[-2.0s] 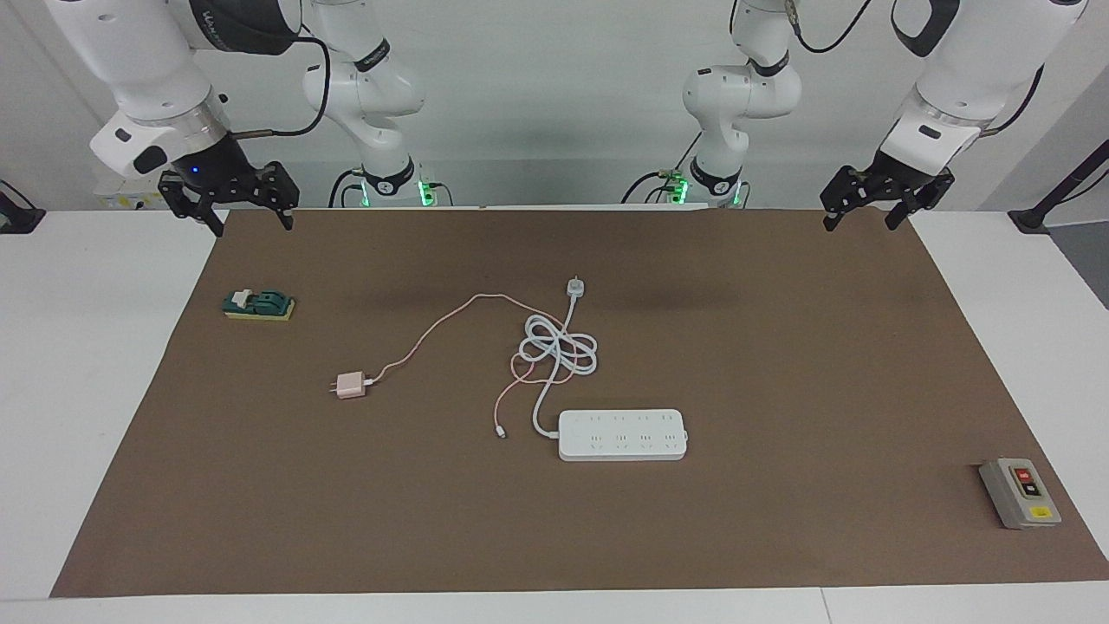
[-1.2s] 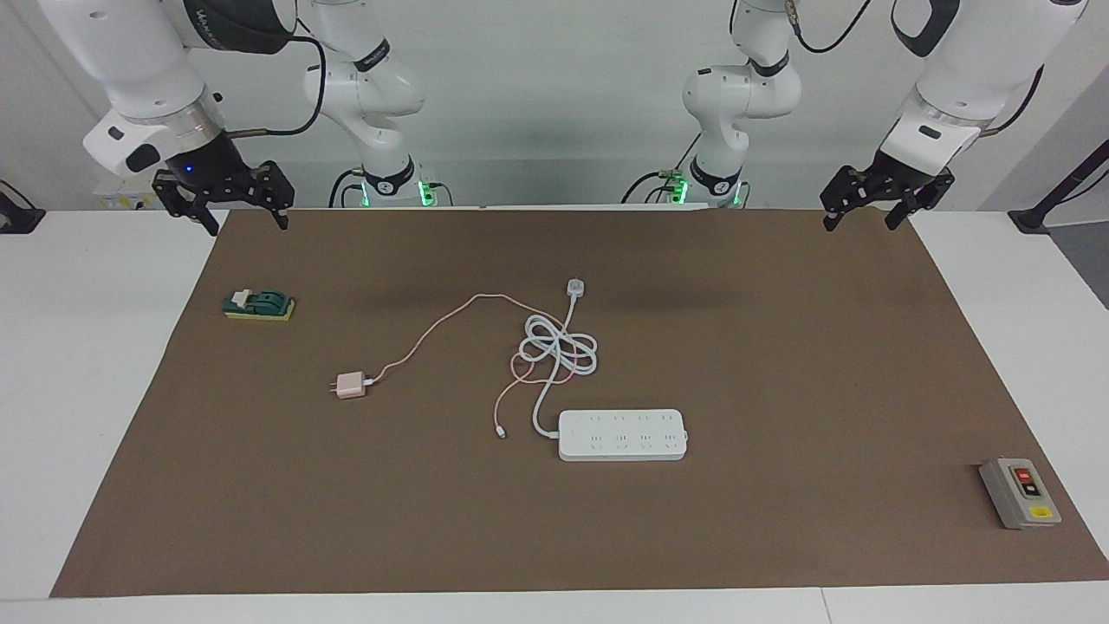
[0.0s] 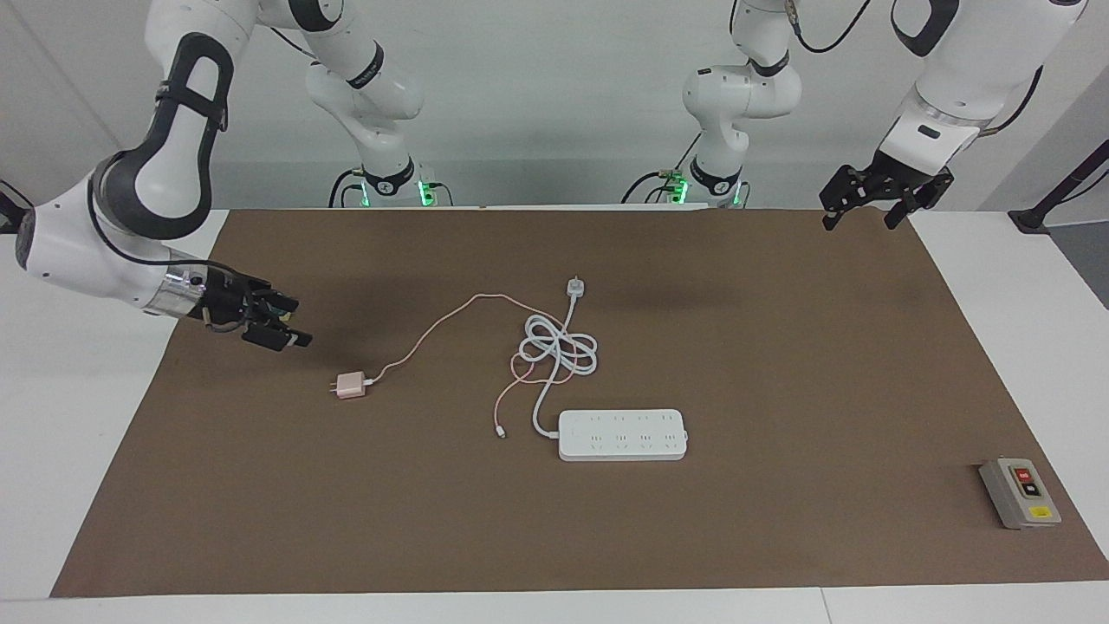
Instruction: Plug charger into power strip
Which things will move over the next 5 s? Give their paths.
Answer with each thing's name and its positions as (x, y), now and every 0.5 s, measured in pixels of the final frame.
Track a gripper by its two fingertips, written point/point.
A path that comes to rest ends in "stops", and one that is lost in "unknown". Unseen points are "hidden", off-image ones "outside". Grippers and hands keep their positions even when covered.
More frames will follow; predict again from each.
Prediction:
pink charger with cable: (350, 385) (350, 385) (350, 385) (352, 389) (360, 392) (388, 381) (453, 370) (531, 363) (591, 349) (639, 344) (653, 342)
robot's left gripper: (830, 224)/(887, 222) (830, 224)/(887, 222) (829, 226)/(886, 224) (796, 236)/(852, 240) (758, 222)/(802, 238) (721, 220)/(740, 251) (700, 273)/(698, 314) (686, 287)/(681, 325) (687, 312)/(677, 345) (673, 322)/(665, 353) (667, 321)/(658, 352)
robot's right gripper: (310, 321)/(319, 355) (338, 355)/(341, 394) (347, 370)/(350, 411) (351, 383)/(353, 405) (358, 385)/(360, 406) (381, 372)/(383, 395) (452, 359)/(455, 385) (547, 356)/(550, 382) (601, 335)/(606, 360) (637, 333)/(641, 358) (645, 333)/(650, 359)

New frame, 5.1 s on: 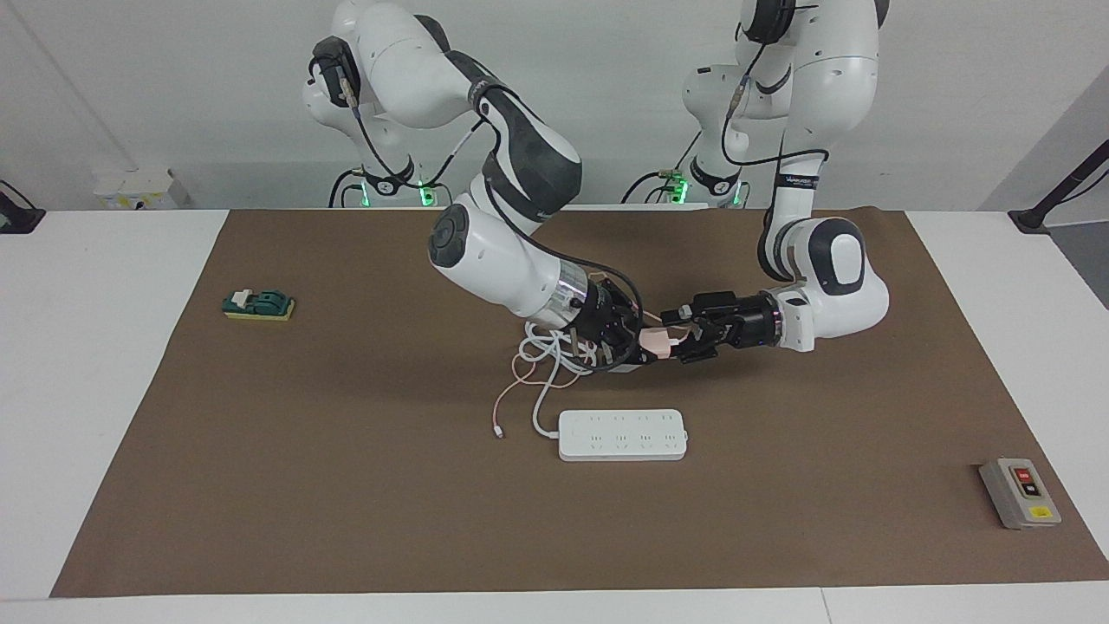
pink charger with cable: (653, 341) (653, 341) (654, 343) (658, 345) (667, 351) (682, 361) (794, 342) (843, 329) (857, 316) (885, 305) (891, 296)
robot's left gripper: (667, 321)/(658, 352) (665, 327)/(656, 358) (650, 337)/(645, 353) (648, 340)/(645, 350) (661, 345)/(659, 356) (695, 358)/(701, 365) (794, 337)/(807, 342) (828, 326)/(845, 330) (843, 316)/(860, 318) (870, 308)/(883, 304) (881, 300)/(890, 291)
robot's right gripper: (645, 333)/(650, 359) (645, 334)/(650, 359) (645, 334)/(650, 359) (645, 334)/(650, 359) (639, 320)/(648, 370) (598, 342)/(600, 397) (484, 358)/(482, 412) (382, 347)/(415, 376) (281, 341)/(343, 343) (241, 288)/(308, 284) (235, 246)/(300, 244)

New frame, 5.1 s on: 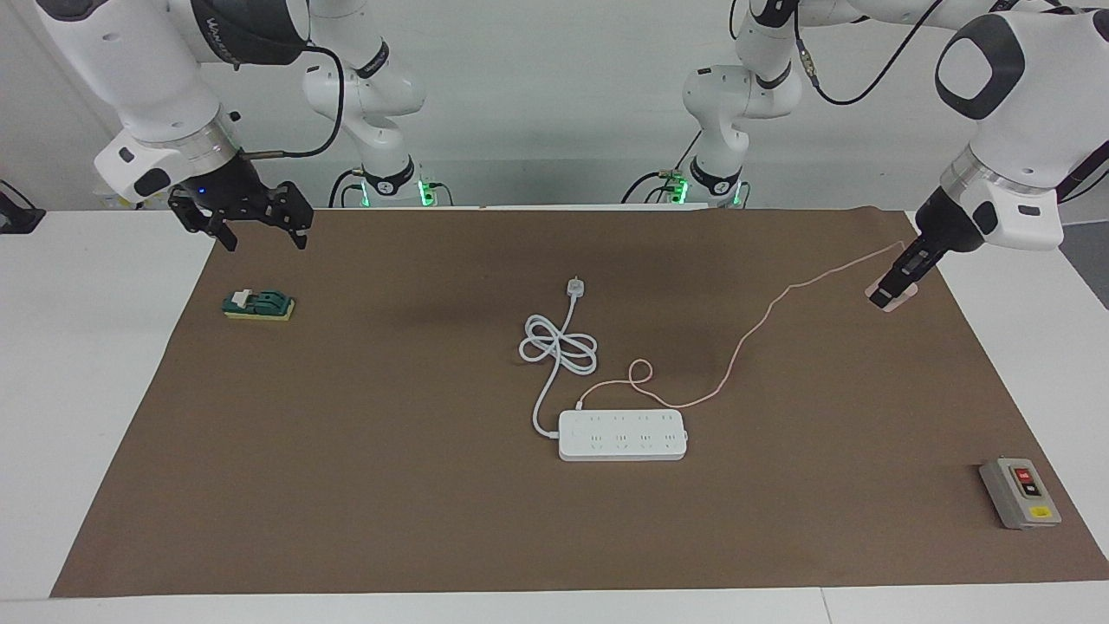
pink charger with cable: (891, 295) (845, 305) (784, 348) (733, 386) (699, 400) (686, 407) (675, 411) stops
robot's left gripper: (881, 298)/(889, 289) (837, 320)/(838, 307) (768, 372)/(765, 357) (741, 398)/(735, 383) (706, 410)/(701, 395) (688, 417)/(685, 402) (677, 420)/(674, 406) stops

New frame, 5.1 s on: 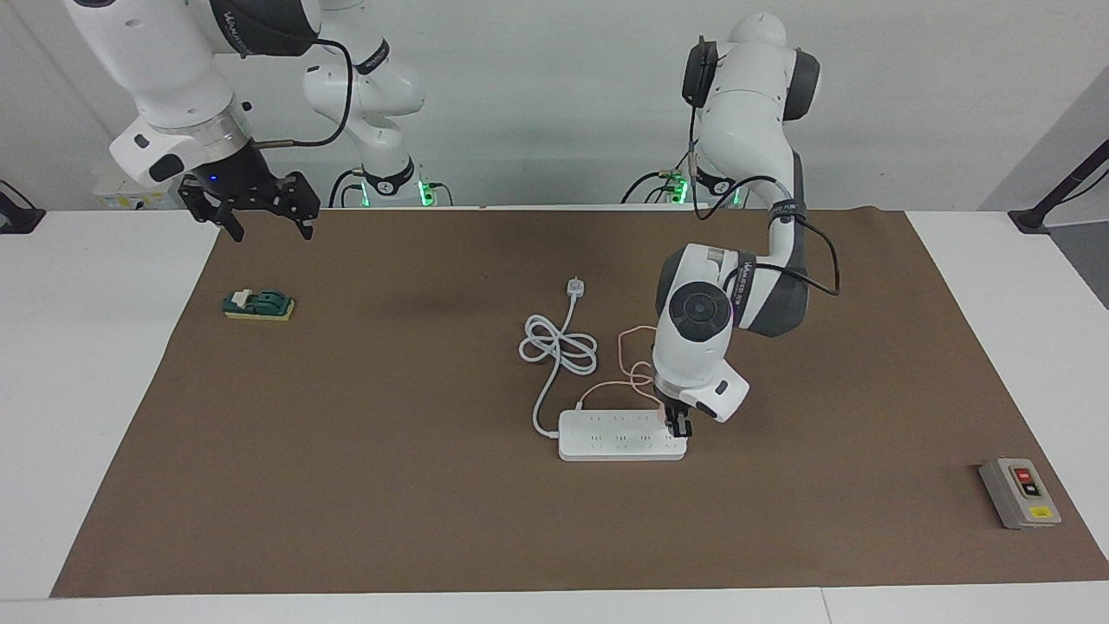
robot's left gripper: (673, 422)/(670, 407) (672, 422)/(669, 407) (671, 423)/(668, 409) (671, 424)/(668, 409) (671, 424)/(668, 409) (671, 424)/(668, 410) (674, 436)/(669, 410) (708, 422)/(699, 372) (786, 377)/(797, 330) (902, 324)/(943, 296) (907, 235)/(960, 220)

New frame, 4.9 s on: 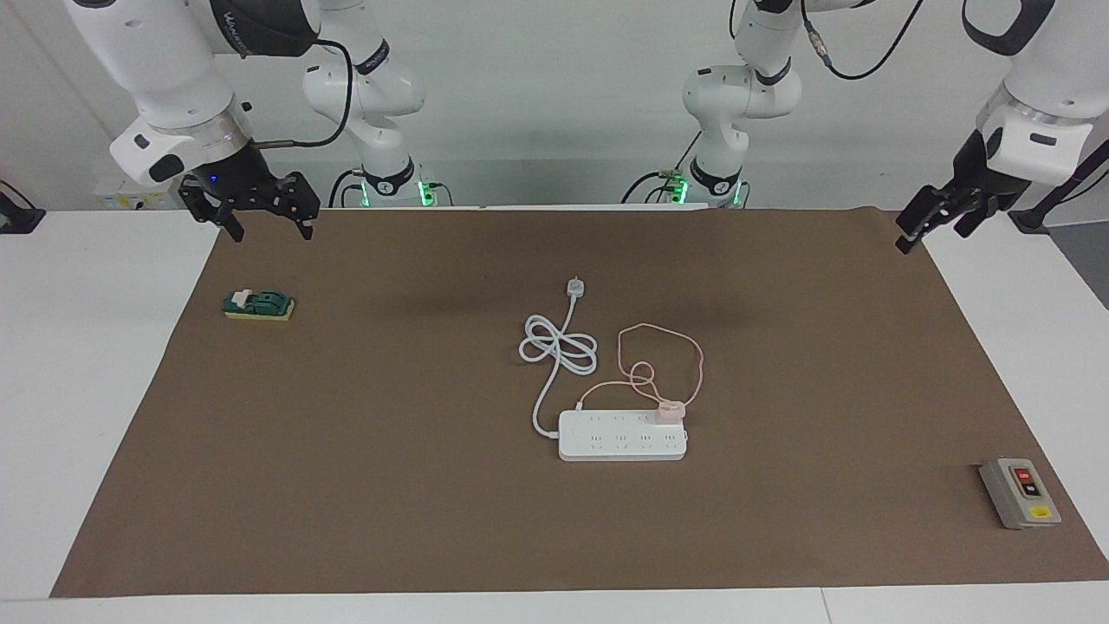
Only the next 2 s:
robot's left gripper: (908, 247)/(961, 231) (890, 200)/(946, 189) (852, 210)/(908, 202) stops

